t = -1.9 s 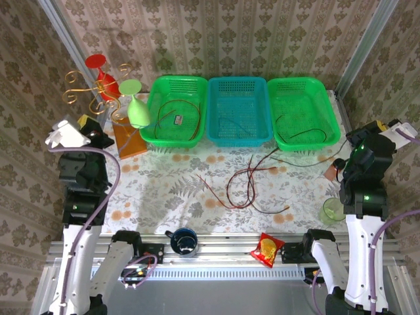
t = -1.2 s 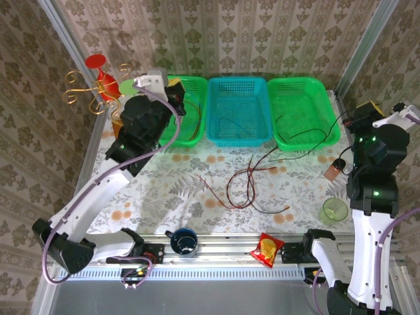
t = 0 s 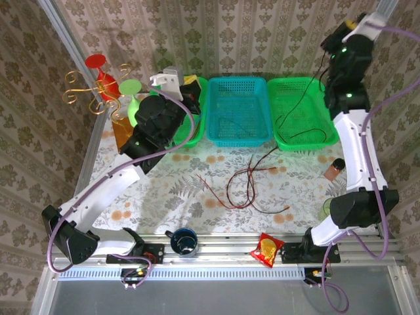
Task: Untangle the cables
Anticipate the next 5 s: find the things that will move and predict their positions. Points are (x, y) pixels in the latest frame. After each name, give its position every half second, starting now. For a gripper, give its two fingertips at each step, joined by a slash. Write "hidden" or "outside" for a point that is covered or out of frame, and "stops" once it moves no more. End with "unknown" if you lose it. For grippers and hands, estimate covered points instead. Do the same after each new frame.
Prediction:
black cable: (307, 91) (301, 121) stops
blue cable: hidden (217, 113) (201, 126) (192, 137) (194, 141) (210, 143) (210, 143) (217, 133) (222, 129) (237, 135) (261, 127)
robot's left gripper: (195, 78)/(195, 78) (197, 83)/(197, 83) (197, 87)/(197, 87) (196, 89)/(196, 89) (200, 91)/(200, 91) (206, 94)/(206, 94) (209, 97)/(209, 97) (170, 100)/(170, 100) (144, 124)/(144, 124) (138, 127)/(138, 127) (183, 130)/(194, 134)
robot's right gripper: (349, 22)/(349, 23) (308, 107)/(309, 107) (290, 122)/(299, 125) (291, 111)/(310, 122) (259, 134)/(270, 145) (231, 138)/(241, 150) (224, 123)/(227, 126) (267, 118)/(268, 119) (302, 126)/(302, 127) (316, 128)/(316, 128) (302, 114)/(302, 115)

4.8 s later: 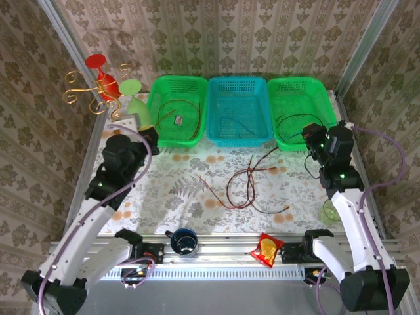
blue cable: (248, 138) (280, 110) (295, 97) (297, 96) (296, 96) (294, 97) (287, 100) (280, 102) (266, 105) (245, 112) (237, 116)
robot's left gripper: (152, 127)/(153, 127) (216, 126)/(229, 139) (253, 120)/(262, 137) (270, 119)/(274, 127) (273, 117)/(275, 120) (263, 104)/(263, 104) (246, 88)/(246, 88) (242, 91)/(242, 91) (236, 75)/(237, 76) (216, 100)/(229, 102) (202, 105)/(217, 108)
robot's right gripper: (308, 126)/(308, 126) (301, 93)/(301, 94) (305, 83)/(305, 83) (306, 81)/(306, 82) (307, 81)/(307, 82) (310, 89)/(310, 89) (316, 98)/(316, 98) (319, 104)/(320, 105) (298, 110)/(298, 110) (263, 101)/(263, 102) (263, 100)/(264, 100)

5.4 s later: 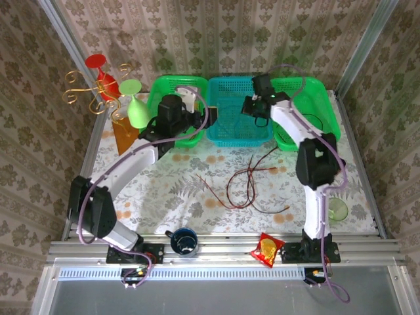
orange-red cable: (231, 192) (231, 192) (231, 192) (231, 192) (231, 192) (230, 188) (235, 170) (249, 140) (255, 128) (258, 126) (259, 126)
black cable: (261, 184) (261, 184) (261, 184) (261, 184) (261, 184) (259, 184) (256, 179) (254, 170) (253, 170) (260, 168) (254, 169)
robot's left gripper: (197, 105)/(214, 109) (184, 124)/(201, 128) (180, 165)/(196, 167) (173, 183)/(188, 181) (159, 182)/(173, 178) (161, 185)/(175, 180) (172, 168)/(186, 165) (214, 161)/(229, 169) (239, 159)/(251, 172) (254, 158)/(264, 171) (256, 158)/(266, 171)
robot's right gripper: (248, 109)/(248, 109) (237, 94)/(260, 95) (243, 133)/(264, 130) (219, 184)/(234, 177) (204, 187)/(215, 180) (207, 185)/(207, 185) (230, 138)/(231, 138) (253, 113)/(253, 113) (261, 99)/(261, 99) (266, 96)/(266, 96) (267, 96)/(267, 96)

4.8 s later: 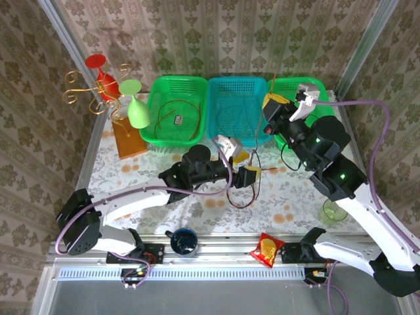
orange-red cable: (259, 126) (260, 125) (265, 121) (258, 132) (259, 136) (266, 134) (257, 133) (251, 132) (249, 129) (249, 126) (237, 124)
black cable: (256, 171) (251, 166) (240, 156) (255, 166) (260, 172) (259, 171) (254, 171) (251, 171) (254, 169) (268, 156) (278, 144)
robot's left gripper: (249, 156)/(260, 170) (261, 162)/(263, 163) (233, 151)/(240, 157) (238, 133)/(250, 146) (258, 128)/(266, 137) (251, 128)/(259, 138) (259, 134)/(265, 141) (260, 131)/(260, 131) (258, 129)/(259, 130) (255, 128)/(255, 128) (227, 112)/(228, 112)
robot's right gripper: (268, 96)/(269, 96) (269, 96)/(270, 96) (288, 93)/(288, 93) (265, 101)/(266, 101) (264, 104)/(265, 104) (280, 101)/(280, 101) (260, 105)/(260, 105) (267, 113)/(284, 111) (251, 161)/(266, 162) (262, 162)/(262, 162) (277, 145)/(278, 145)

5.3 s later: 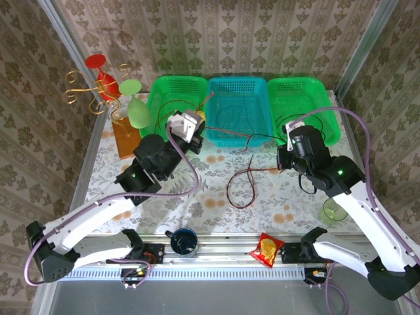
orange-red cable: (221, 125) (198, 128) (173, 131) (141, 122) (164, 95) (174, 95) (176, 113) (179, 120) stops
black cable: (272, 144) (293, 132) (320, 125) (321, 131) (322, 128) (319, 110) (313, 104) (308, 106) (306, 107) (305, 105) (302, 102)
robot's left gripper: (202, 113)/(202, 113) (165, 111)/(166, 111) (138, 116)/(138, 116) (136, 108)/(136, 108) (165, 71)/(165, 71) (163, 54)/(163, 55) (180, 106)/(180, 106) (178, 119)/(186, 121) (168, 101)/(188, 106) (190, 95)/(211, 102) (206, 120)/(225, 127)
robot's right gripper: (282, 148)/(283, 148) (320, 135)/(321, 135) (346, 134)/(347, 134) (346, 134)/(347, 134) (345, 128)/(347, 128) (335, 109)/(336, 109) (334, 104)/(335, 105) (331, 106)/(333, 106) (330, 102)/(331, 102) (325, 92)/(326, 93) (309, 112)/(312, 113)

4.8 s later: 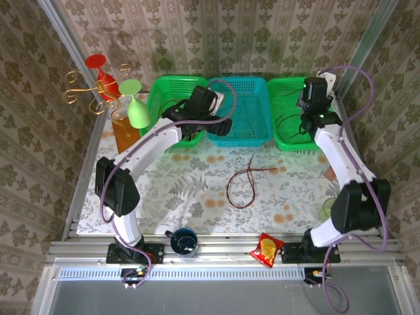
black cable: (302, 100) (302, 107) (302, 113) (303, 119) stops
robot's left gripper: (206, 117)/(226, 124) (201, 123)/(221, 129) (203, 140)/(222, 145) (210, 168)/(226, 173) (225, 173)/(235, 177) (233, 172)/(238, 174) (238, 168)/(243, 171) (240, 172)/(240, 172) (240, 172)/(240, 172) (241, 169)/(241, 169) (243, 165)/(243, 165)
robot's right gripper: (316, 94)/(317, 94) (298, 121)/(319, 131) (306, 112)/(329, 124) (273, 165)/(293, 172) (274, 170)/(294, 178) (273, 174)/(293, 182) (273, 175)/(294, 183) (274, 175)/(295, 183) (274, 175)/(294, 183) (275, 172)/(295, 180) (271, 175)/(280, 182)

